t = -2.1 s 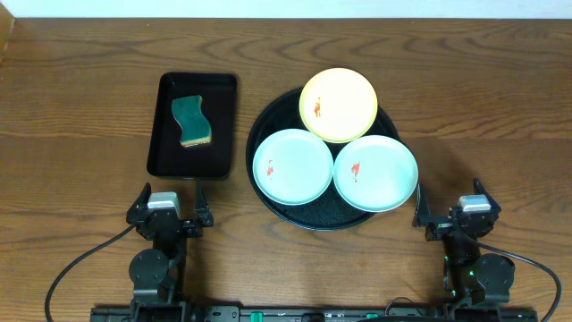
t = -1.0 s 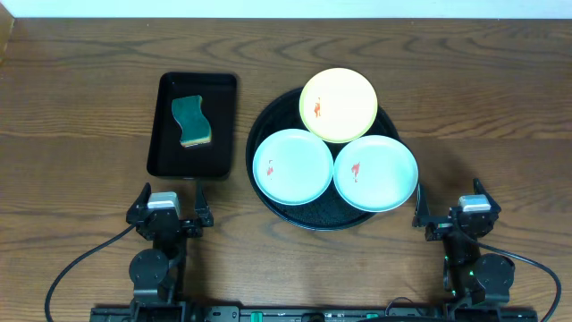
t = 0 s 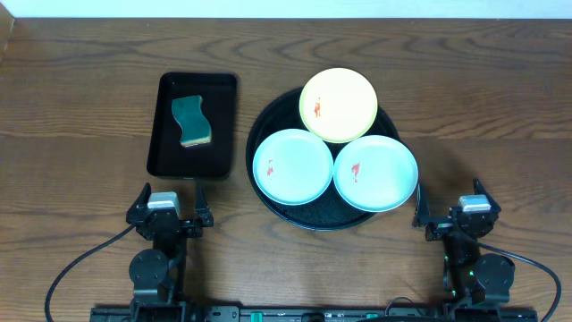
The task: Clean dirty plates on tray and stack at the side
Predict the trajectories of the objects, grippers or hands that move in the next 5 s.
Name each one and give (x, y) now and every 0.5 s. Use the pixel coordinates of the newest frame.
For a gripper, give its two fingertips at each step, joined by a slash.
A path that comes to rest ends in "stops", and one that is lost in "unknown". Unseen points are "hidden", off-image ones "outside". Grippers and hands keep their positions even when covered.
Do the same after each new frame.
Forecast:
robot's left gripper: (151, 183)/(198, 182) (151, 183)/(198, 182) (157, 186)/(198, 179) (160, 187)/(195, 177) (158, 184)/(193, 174) (159, 173)/(201, 168) (171, 158)/(212, 150) (174, 154)/(215, 144) (176, 159)/(215, 145) (172, 163)/(215, 150) (161, 140)/(206, 127)

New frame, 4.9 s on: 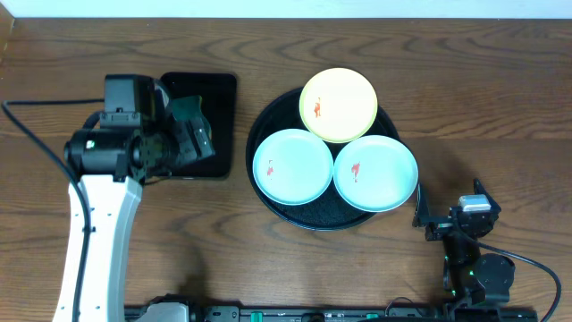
green and yellow sponge: (191, 121) (191, 121) (191, 121) (191, 121) (191, 121) (191, 121) (191, 121) (191, 120) (191, 120) (186, 97) (188, 94)
robot's left gripper: (165, 149)/(210, 136) (159, 110)/(201, 97) (171, 114)/(209, 102) (161, 120)/(196, 104) (160, 122)/(194, 103) (159, 119)/(193, 100) (174, 126)/(207, 108) (178, 122)/(212, 108) (186, 119)/(199, 114) (181, 89)/(186, 87) (182, 85)/(187, 84)

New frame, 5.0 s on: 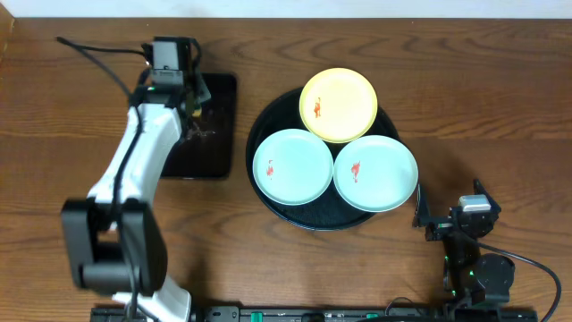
green and yellow sponge: (188, 94) (185, 95) (187, 110) (187, 124) (192, 122) (230, 119) (273, 133) (300, 159) (295, 161) stops
robot's left gripper: (182, 85)/(187, 84) (185, 101)/(190, 99) (184, 122)/(189, 120) (167, 97)/(172, 94) (168, 114)/(173, 112) (216, 96)/(222, 94) (279, 133)/(284, 132) (306, 156)/(311, 155) (284, 160)/(306, 155) (283, 148)/(306, 144) (255, 151)/(287, 143)

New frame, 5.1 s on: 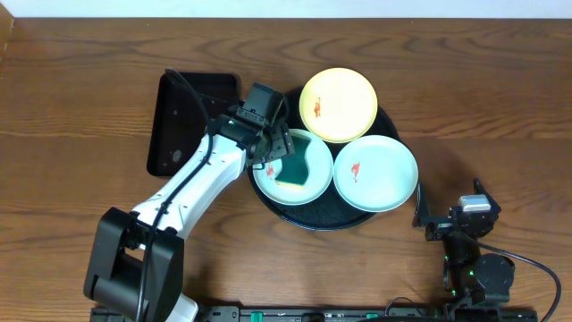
robot's right gripper: (420, 184)/(472, 180) (409, 185)/(459, 174) (387, 214)/(434, 177) (387, 178)/(428, 140) (376, 163)/(394, 113) (385, 132)/(418, 112) (372, 130)/(415, 116) (363, 146)/(398, 142) (351, 122)/(394, 120) (336, 119)/(379, 113) (324, 126)/(359, 116)

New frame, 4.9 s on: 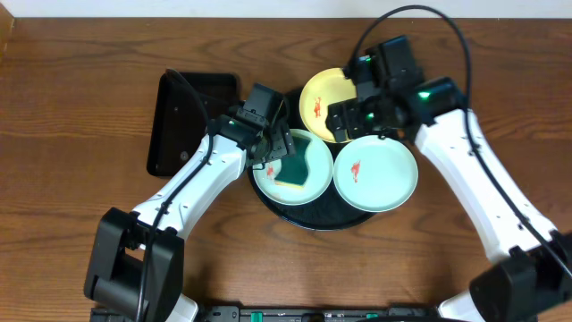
robot's left gripper: (253, 151)/(287, 142) (254, 151)/(287, 142) (254, 151)/(287, 142) (253, 151)/(287, 142) (253, 151)/(287, 142) (253, 151)/(287, 142) (254, 151)/(287, 142) (260, 152)/(293, 143) (264, 154)/(297, 145) (269, 149)/(297, 142) (282, 148)/(308, 144)
robot's right gripper: (328, 124)/(364, 114) (328, 128)/(348, 123) (329, 145)/(345, 142) (321, 158)/(334, 155) (324, 158)/(336, 156) (327, 158)/(336, 156) (331, 159)/(331, 159) stops

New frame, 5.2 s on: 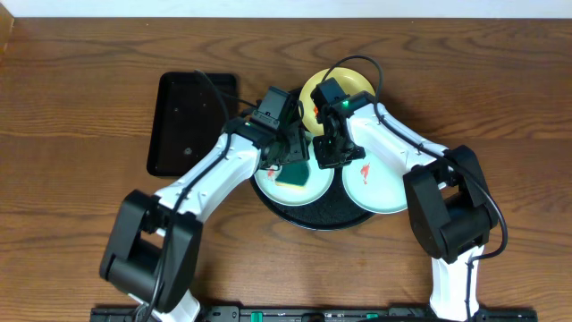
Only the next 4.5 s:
robot's left gripper: (280, 152)/(306, 148) (283, 155)/(309, 152) (282, 159)/(309, 156) (284, 158)/(308, 157) (291, 158)/(301, 158) (295, 157)/(298, 157) (290, 158)/(293, 158) (268, 165)/(293, 157) (271, 161)/(293, 156) (286, 161)/(302, 156)

